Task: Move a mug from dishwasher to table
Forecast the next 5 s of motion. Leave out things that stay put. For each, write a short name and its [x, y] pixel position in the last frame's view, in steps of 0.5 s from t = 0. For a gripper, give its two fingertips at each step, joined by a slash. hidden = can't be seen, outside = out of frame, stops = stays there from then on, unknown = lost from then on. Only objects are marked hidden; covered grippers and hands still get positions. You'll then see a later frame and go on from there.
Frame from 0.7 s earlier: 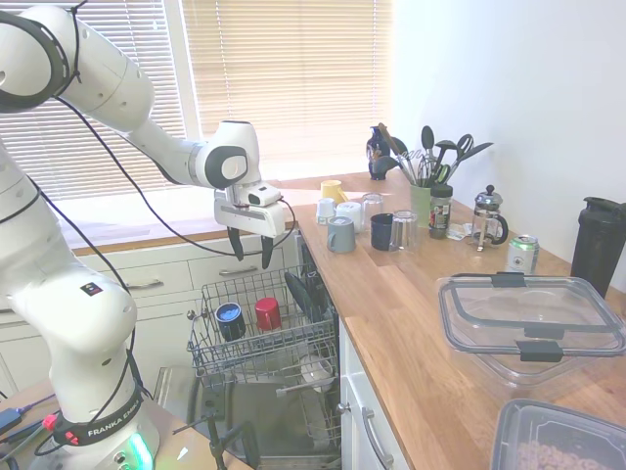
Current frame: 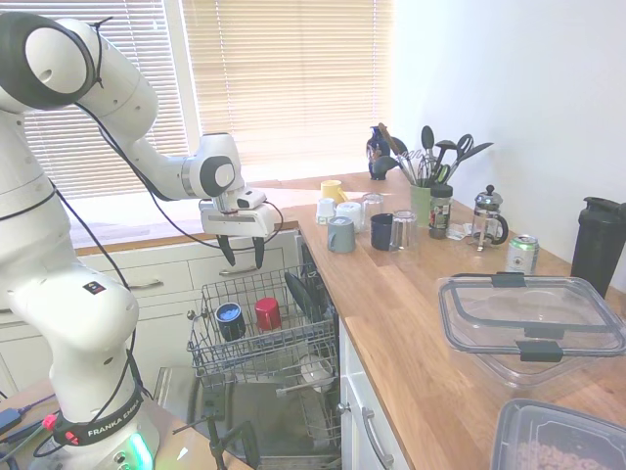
gripper: [260, 265]/[235, 263] [262, 275]/[238, 276] [266, 291]/[242, 294] [279, 303]/[255, 307] [277, 306]/[253, 311] [274, 309]/[251, 315] [283, 313]/[260, 318] [282, 317]/[259, 322] [283, 320]/[260, 326] [278, 322]/[261, 326] [271, 324]/[265, 325]

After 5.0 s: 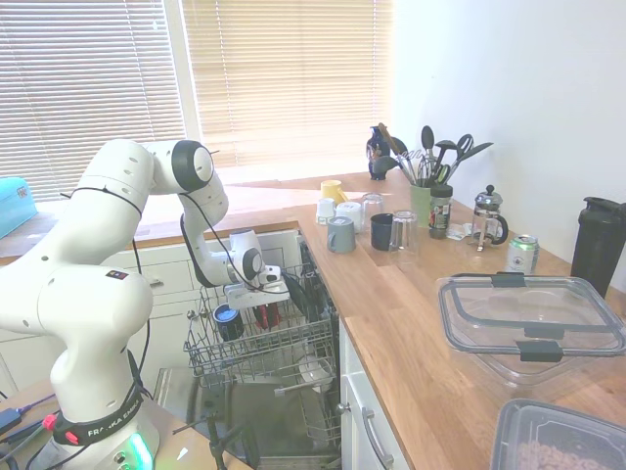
red mug: [266, 313] [261, 299] [256, 285] [251, 270] [264, 256] [276, 243] [295, 245] [315, 251] [335, 259] [349, 254] [351, 254]
gripper: [271, 324]/[265, 325] [264, 323]/[262, 324] [259, 307]/[257, 307] [252, 281]/[250, 281] [257, 255]/[255, 256] [272, 249]/[270, 249] [291, 256]/[289, 255] [308, 262]/[305, 262] [326, 270]/[323, 269] [340, 265]/[338, 264] [342, 264]/[340, 263]

